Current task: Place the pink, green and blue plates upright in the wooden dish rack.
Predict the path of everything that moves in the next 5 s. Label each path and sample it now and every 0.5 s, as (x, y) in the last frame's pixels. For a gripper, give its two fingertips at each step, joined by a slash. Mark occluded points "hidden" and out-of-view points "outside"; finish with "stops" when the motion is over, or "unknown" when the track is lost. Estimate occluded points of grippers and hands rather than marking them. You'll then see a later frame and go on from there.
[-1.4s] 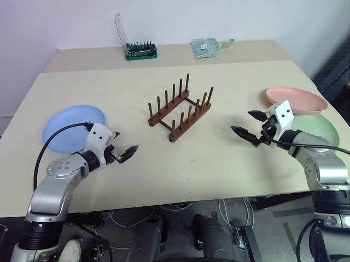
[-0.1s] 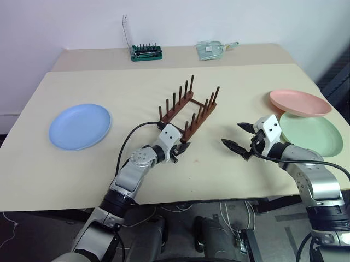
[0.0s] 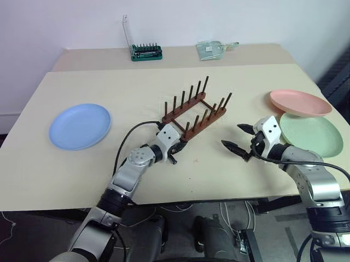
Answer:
wooden dish rack: (196, 112) (203, 117) (211, 121) (217, 123) (215, 118) (213, 113) (211, 109) stops
pink plate: (300, 103) (300, 103) (300, 103) (301, 105) (300, 103) (298, 102) (297, 101) (305, 85) (264, 44) (250, 57) (245, 75)
left gripper: (180, 137)/(188, 142) (184, 143)/(190, 149) (189, 149)/(193, 155) (197, 150)/(200, 157) (200, 149)/(203, 155) (204, 147)/(206, 154) (206, 146)/(208, 153) (202, 147)/(205, 154) (199, 145)/(203, 151) stops
right gripper: (221, 141)/(237, 125) (228, 142)/(238, 131) (234, 143)/(240, 137) (237, 140)/(239, 138) (259, 125)/(261, 123) (282, 110)/(284, 108) (298, 99)/(300, 97) (305, 106)/(306, 104) (267, 62)/(271, 60) (254, 69)/(258, 67) (252, 77)/(256, 75)

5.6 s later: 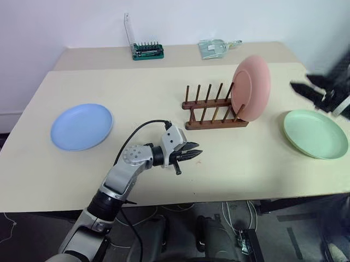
wooden dish rack: (217, 110) (214, 110) (211, 109) stops
pink plate: (250, 88) (247, 88) (243, 86) stops
green plate: (316, 134) (313, 133) (317, 70) (224, 38) (219, 73) (221, 85) (220, 87) stops
blue plate: (81, 127) (80, 128) (77, 130) (78, 129) (77, 129) (77, 129) (84, 118) (97, 100) (109, 82) (138, 61) (161, 55)
left gripper: (199, 145)/(203, 151) (206, 147)/(209, 154) (205, 150)/(208, 157) (188, 143)/(191, 150) (183, 141)/(187, 147) (184, 140)/(188, 146) (162, 124)/(165, 128) (125, 107)/(127, 109) (89, 91)/(90, 89) (105, 64)/(106, 62) (125, 54)/(127, 51)
right gripper: (290, 83)/(306, 75) (285, 144)/(295, 135) (297, 85)/(299, 81) (229, 39)/(234, 37) (220, 63)/(224, 62) (223, 51)/(237, 51) (215, 60)/(233, 48) (195, 85)/(208, 64) (175, 110)/(184, 81) (164, 107)/(170, 89) (160, 94)/(162, 99)

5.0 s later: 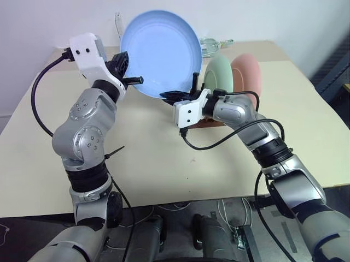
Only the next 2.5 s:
pink plate: (243, 86) (243, 86) (237, 86) stops
blue plate: (161, 55) (166, 32) (179, 45) (186, 74) (186, 90) (188, 90)
left gripper: (125, 54)/(127, 51) (100, 91)/(115, 93) (140, 126)/(155, 138) (145, 124)/(160, 136) (139, 124)/(155, 136) (125, 125)/(141, 135)
right gripper: (160, 94)/(162, 99) (160, 44)/(165, 44) (177, 31)/(181, 30) (181, 52)/(186, 51) (200, 75)/(209, 70) (253, 122)/(269, 104)

